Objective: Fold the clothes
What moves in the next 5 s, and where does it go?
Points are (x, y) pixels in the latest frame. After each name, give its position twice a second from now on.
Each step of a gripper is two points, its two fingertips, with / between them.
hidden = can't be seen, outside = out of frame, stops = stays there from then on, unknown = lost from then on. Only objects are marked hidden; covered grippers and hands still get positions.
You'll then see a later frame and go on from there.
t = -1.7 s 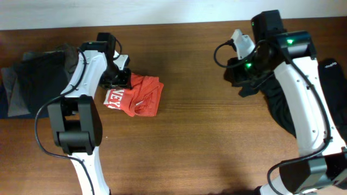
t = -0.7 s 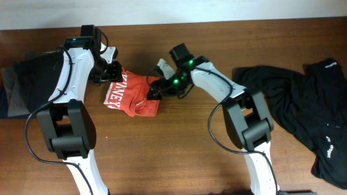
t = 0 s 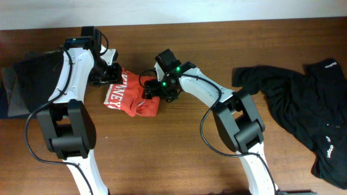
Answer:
red shirt with white lettering: (134, 94) (148, 91) (162, 89) (168, 88) (163, 91) (162, 92) (162, 92) (164, 93) (148, 84) (91, 57) (54, 56)
robot's left gripper: (110, 84)/(122, 83) (110, 88)/(122, 87) (113, 73)/(126, 72) (135, 61)/(148, 63) (134, 106)/(137, 106) (123, 82)/(139, 83) (140, 69)/(156, 71) (154, 76)/(163, 76) (162, 77)/(163, 77) (84, 35)/(87, 35) (16, 42)/(19, 41)
robot's right gripper: (145, 96)/(161, 96) (172, 92)/(186, 91) (185, 70)/(203, 66) (187, 72)/(204, 66) (212, 58)/(234, 53) (216, 58)/(239, 55) (216, 61)/(239, 58) (217, 63)/(240, 59) (218, 64)/(241, 60) (244, 59)/(270, 57) (249, 61)/(275, 58)

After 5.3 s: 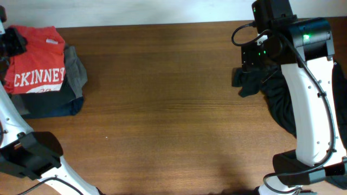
red shirt with white lettering: (36, 60) (39, 63) (35, 68) (30, 73) stops
robot's left gripper: (23, 45)/(26, 44) (24, 47)/(27, 46) (8, 59)/(29, 50) (13, 32)/(42, 23) (92, 48)/(120, 50) (70, 76)/(104, 76) (51, 120)/(91, 117) (66, 159)/(101, 156) stops
robot's right gripper: (249, 62)/(275, 59) (249, 62)/(276, 59) (249, 62)/(276, 60) (241, 57)/(276, 55) (253, 48)/(285, 51) (268, 83)/(304, 88) (270, 136)/(307, 138) (268, 144)/(304, 145) (258, 134)/(290, 134) (244, 117)/(274, 113) (240, 119)/(269, 115)

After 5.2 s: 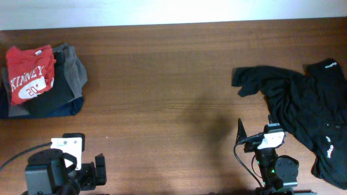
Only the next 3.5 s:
robot's left gripper: (66, 159)/(101, 157) (66, 159)/(101, 157) (62, 154)/(99, 151) (76, 138)/(107, 135) (78, 124)/(109, 121) (85, 126)/(115, 125) stops

